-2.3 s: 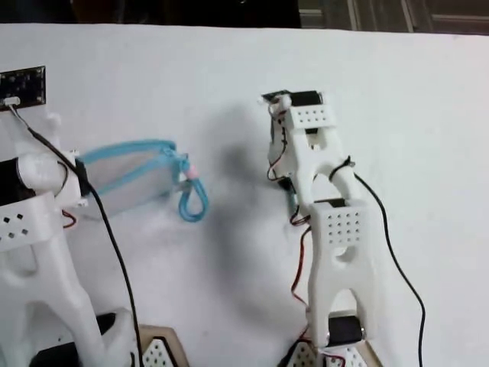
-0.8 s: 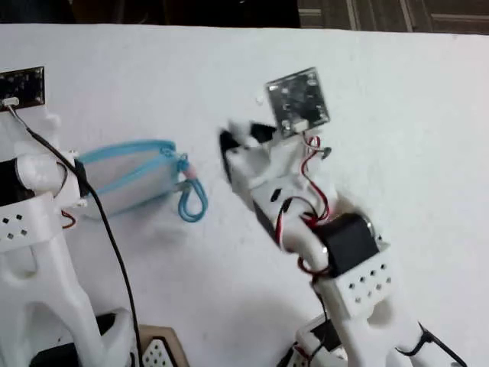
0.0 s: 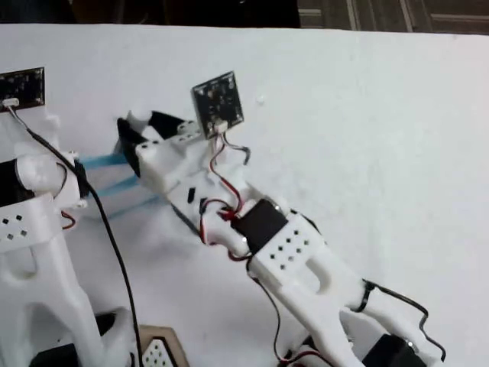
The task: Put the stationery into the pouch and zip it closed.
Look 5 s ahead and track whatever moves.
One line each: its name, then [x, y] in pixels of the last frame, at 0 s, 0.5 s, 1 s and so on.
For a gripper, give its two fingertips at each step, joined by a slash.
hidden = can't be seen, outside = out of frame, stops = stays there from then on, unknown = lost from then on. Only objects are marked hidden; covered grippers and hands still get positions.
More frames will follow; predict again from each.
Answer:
white and green glue stick: [144, 130] [145, 136] [146, 141] [151, 165] [154, 182] [154, 184] [154, 184] [154, 184] [154, 184] [154, 184] [158, 186]
right gripper: [120, 118]/[152, 112] [123, 127]/[155, 120] [126, 137]/[158, 128] [122, 152]/[159, 133] [154, 141]/[197, 120] [209, 154]/[249, 139] [204, 217]/[233, 198] [192, 200]/[218, 183] [190, 182]/[206, 173] [195, 160]/[203, 155] [205, 139]/[213, 132]

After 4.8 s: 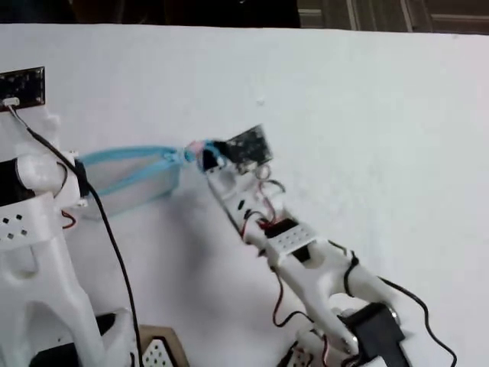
clear pouch with blue zipper: [124, 180] [133, 178] [143, 176] [151, 177] [124, 149] [103, 128] [115, 150] [120, 179] [119, 187] [110, 188] [111, 188]
white and green glue stick: [154, 184] [163, 189] [172, 193] [181, 196] [164, 168] [148, 143] [150, 163] hidden hidden hidden hidden
left gripper: [76, 162]/[81, 161] [77, 151]/[83, 149] [78, 139]/[86, 137] [37, 120]/[78, 115] outside [0, 161]/[87, 164] [15, 152]/[62, 145] [33, 154]/[79, 144] [10, 172]/[64, 165] [10, 232]/[76, 211] [34, 212]/[96, 197]
right gripper: [204, 148]/[212, 141] [206, 126]/[215, 117] [209, 103]/[218, 93] [171, 72]/[181, 57] [109, 9]/[120, 0] [73, 0]/[85, 0] [79, 24]/[89, 12] [55, 63]/[66, 46] [49, 73]/[59, 55] [49, 73]/[60, 58] [55, 70]/[65, 55]

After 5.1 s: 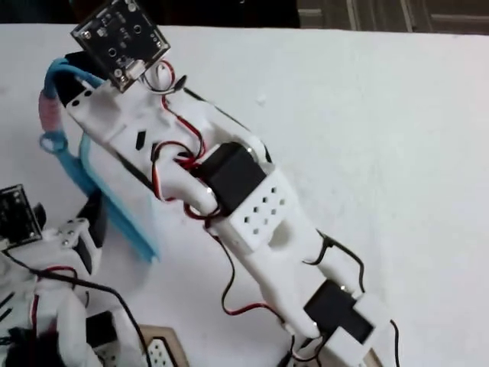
clear pouch with blue zipper: [112, 188] [118, 187] [113, 186] [110, 189] [96, 198] [85, 205] [88, 195] [91, 185] [100, 166] [110, 158] [110, 186]
left gripper: [40, 203]/[99, 190] [48, 195]/[106, 177] [62, 195]/[117, 186] [67, 178]/[98, 173] [60, 178]/[80, 175] [54, 178]/[68, 175] [50, 177]/[79, 170] [45, 175]/[90, 164] [30, 165]/[85, 150] [15, 163]/[71, 146] [24, 194]/[78, 178]
right gripper: [56, 70]/[66, 54] [60, 67]/[70, 51] [54, 63]/[65, 47] [55, 62]/[66, 46] [64, 56]/[74, 41] [70, 50]/[81, 34] [70, 42]/[80, 26] [69, 34]/[79, 18] [67, 28]/[77, 12] [68, 32]/[78, 18] [76, 50]/[86, 36]

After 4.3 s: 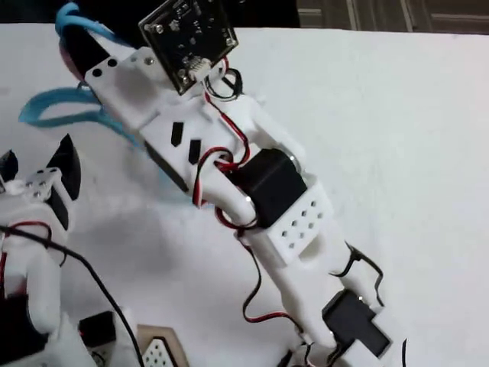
clear pouch with blue zipper: [109, 146] [110, 175] [111, 203] [128, 199] [121, 197] [118, 195] [114, 193] [118, 189] [151, 176] [185, 164] [206, 154]
left gripper: [11, 150]/[68, 134] [20, 182]/[75, 166] [29, 213]/[83, 197] [37, 212]/[89, 194] [60, 187]/[112, 174] [68, 183]/[106, 174] [76, 179]/[100, 174] [79, 177]/[92, 176] [63, 190]/[73, 188] [46, 202]/[53, 200] [50, 202]/[55, 200]
right gripper: [65, 25]/[75, 11] [73, 43]/[83, 29] [81, 61]/[91, 47] [85, 52]/[95, 34] [84, 54]/[94, 36] [100, 40]/[110, 24] [116, 26]/[127, 12] [142, 15]/[152, 4] [206, 16]/[216, 7] [270, 16]/[279, 11] [292, 31]/[301, 27]

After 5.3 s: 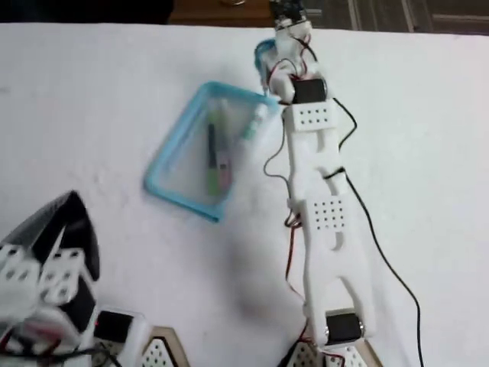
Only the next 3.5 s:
left gripper: [70, 192]/[76, 190] [56, 155]/[61, 152] [76, 174]/[83, 171] [84, 187]/[90, 185] [94, 204]/[100, 203] [101, 216]/[107, 214] [104, 222]/[110, 221] [106, 229]/[112, 227]
right gripper: [268, 53]/[277, 49] [235, 86]/[244, 81] [214, 96]/[238, 84] [261, 175]/[279, 168] [295, 213]/[305, 211] [300, 230]/[308, 228] [299, 244]/[307, 241] [299, 258]/[306, 255]

